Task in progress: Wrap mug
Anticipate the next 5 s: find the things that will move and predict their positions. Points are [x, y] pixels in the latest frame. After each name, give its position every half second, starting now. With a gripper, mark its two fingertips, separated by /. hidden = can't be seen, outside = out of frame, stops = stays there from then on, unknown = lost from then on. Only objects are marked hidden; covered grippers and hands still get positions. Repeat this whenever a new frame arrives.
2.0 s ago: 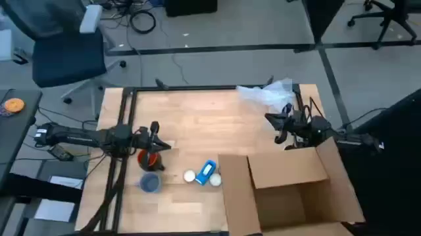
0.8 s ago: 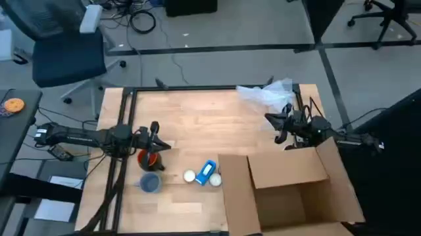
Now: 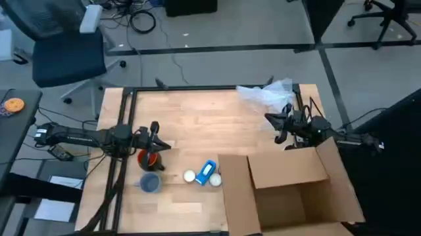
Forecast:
left gripper: [171, 146]/[171, 148] [171, 146]/[171, 148] [168, 134]/[168, 136] [165, 122]/[165, 124] [164, 119]/[164, 121] [166, 118]/[166, 120] [168, 123]/[168, 125] [190, 142]/[189, 148] [207, 158]/[204, 167] [218, 164]/[215, 171] [228, 166]/[227, 170]

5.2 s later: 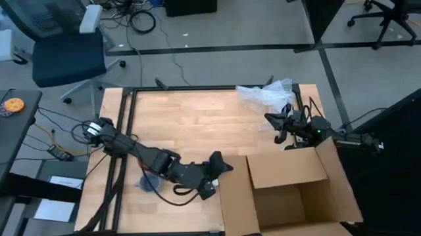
cardboard box: [289, 196] [291, 195] [289, 189] [278, 163] [267, 137] [249, 108] [215, 84] [218, 84] [226, 82] [212, 76] [220, 84]
left gripper: [233, 167]/[233, 169] [233, 169]/[233, 171] [230, 165]/[230, 167] [216, 139]/[217, 141] [202, 112]/[203, 114] [187, 84]/[187, 86] [172, 64]/[172, 65] [176, 75]/[178, 77] [182, 81]/[184, 83] [177, 72]/[178, 74] [180, 97]/[181, 99]
right gripper: [264, 114]/[264, 116] [266, 112]/[266, 114] [266, 110]/[266, 112] [265, 111]/[265, 113] [264, 113]/[264, 115] [263, 114]/[263, 116] [261, 115]/[261, 117] [259, 118]/[259, 120] [258, 119]/[258, 121] [254, 115]/[254, 117] [251, 121]/[250, 123]

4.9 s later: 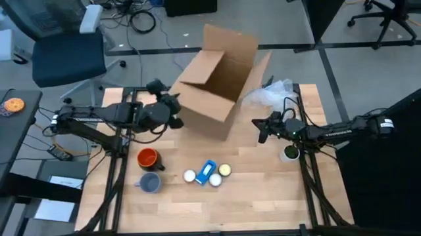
cardboard box: [219, 83] [222, 89] [214, 98] [212, 94] [210, 89] [209, 91] [207, 94] [208, 94] [209, 92] stops
bubble wrap sheet: [268, 97] [271, 98] [272, 99] [272, 99] [272, 99] [273, 101] [274, 104] [275, 107] stops
left gripper: [179, 93]/[180, 95] [183, 111]/[184, 113] [181, 128]/[179, 139] [184, 125]/[184, 137] [188, 121]/[190, 135] [183, 126]/[186, 140] [176, 134]/[180, 147] [174, 136]/[179, 148] [175, 135]/[180, 146] [176, 133]/[181, 145] [176, 132]/[182, 143]
right gripper: [251, 120]/[251, 122] [247, 124]/[247, 127] [243, 125]/[242, 128] [240, 119]/[240, 124] [237, 113]/[238, 120] [246, 106]/[246, 114] [257, 99]/[258, 108] [252, 91]/[253, 101] [249, 85]/[250, 97] [248, 85]/[249, 96] [250, 89]/[251, 97]

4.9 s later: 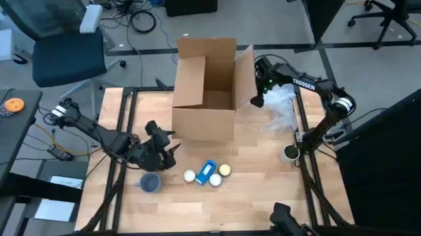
bubble wrap sheet: [276, 108] [277, 108] [273, 111] [268, 137] [262, 165] [257, 171] [251, 178] [249, 184] [240, 186] [236, 181] [241, 173]
bubble wrap sheet: [278, 111] [278, 111] [279, 112] [280, 117] [282, 121] [284, 117] [285, 114] [286, 110] [287, 110] stops
left gripper: [176, 132]/[182, 144] [178, 132]/[185, 142] [182, 140]/[185, 155] [189, 154]/[190, 171] [199, 164]/[199, 181] [208, 161]/[208, 179] [217, 158]/[218, 177] [218, 169]/[220, 178] [212, 183]/[213, 186] [211, 182]/[211, 184] [213, 172]/[213, 174]
right gripper: [249, 88]/[251, 98] [254, 93]/[255, 96] [270, 102]/[271, 104] [281, 125]/[282, 127] [282, 148]/[284, 150] [276, 155]/[277, 157] [270, 163]/[271, 165] [268, 170]/[269, 172] [261, 168]/[262, 170] [255, 176]/[256, 178] [254, 196]/[255, 198]

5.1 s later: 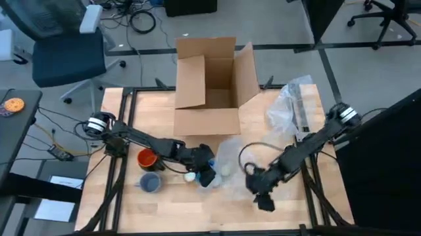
bubble wrap sheet: [242, 172] [240, 170] [238, 168] [237, 167] [236, 168] [234, 173] [232, 182] [229, 191] [228, 193] [232, 185] [234, 182]
left gripper: [214, 170]/[214, 172] [216, 168]/[216, 170] [218, 167]/[218, 169] [219, 167]/[219, 169] [220, 170]/[220, 172] [219, 179]/[219, 181] [215, 193]/[214, 195] [211, 207]/[209, 209] [207, 211]/[206, 213] [206, 200]/[204, 202] [195, 196]/[194, 198]
right gripper: [253, 200]/[255, 202] [249, 200]/[250, 202] [245, 199]/[246, 201] [239, 198]/[241, 202] [242, 188]/[245, 199] [250, 176]/[253, 192] [251, 172]/[254, 188] [253, 169]/[256, 183] [250, 163]/[253, 176] [240, 153]/[243, 164] [235, 148]/[237, 155]

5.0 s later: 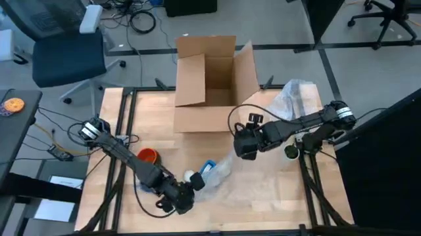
bubble wrap sheet: [234, 182] [231, 188] [228, 197] [228, 201] [226, 196] [224, 190] [223, 186] [227, 187] [227, 180] [227, 174] [227, 178]
blue tape dispenser: [206, 172] [206, 172] [206, 172] [206, 172] [205, 171] [203, 170] [202, 169] [202, 169] [205, 162] [208, 151] [208, 151]
white candle tin: [189, 176] [189, 176] [189, 176] [189, 176] [189, 175] [189, 175] [188, 174] hidden hidden [193, 145] [193, 144]
white candle tin: [215, 180] [215, 180] [215, 180] [215, 180] [214, 170] [213, 158] [212, 149] [212, 149] [214, 144] [217, 136] [217, 136]
yellow candle tin: [224, 170] [224, 170] [224, 170] [224, 170] [225, 162] [225, 153] [225, 145] stops
left gripper: [195, 196]/[194, 198] [187, 200]/[186, 202] [181, 200]/[180, 202] [181, 197]/[180, 199] [181, 193]/[181, 195] [181, 189]/[182, 191] [184, 186]/[185, 189] [195, 190]/[196, 192] [194, 180]/[195, 183] [199, 174]/[200, 177] [206, 186]/[206, 189]
right gripper: [235, 148]/[237, 155] [235, 160]/[236, 163] [232, 177]/[233, 179] [228, 188]/[229, 190] [222, 181]/[223, 183] [216, 170]/[217, 172] [212, 163]/[212, 166] [215, 167]/[214, 174] [219, 165]/[218, 171] [231, 171]/[231, 178] [243, 186]/[243, 191]

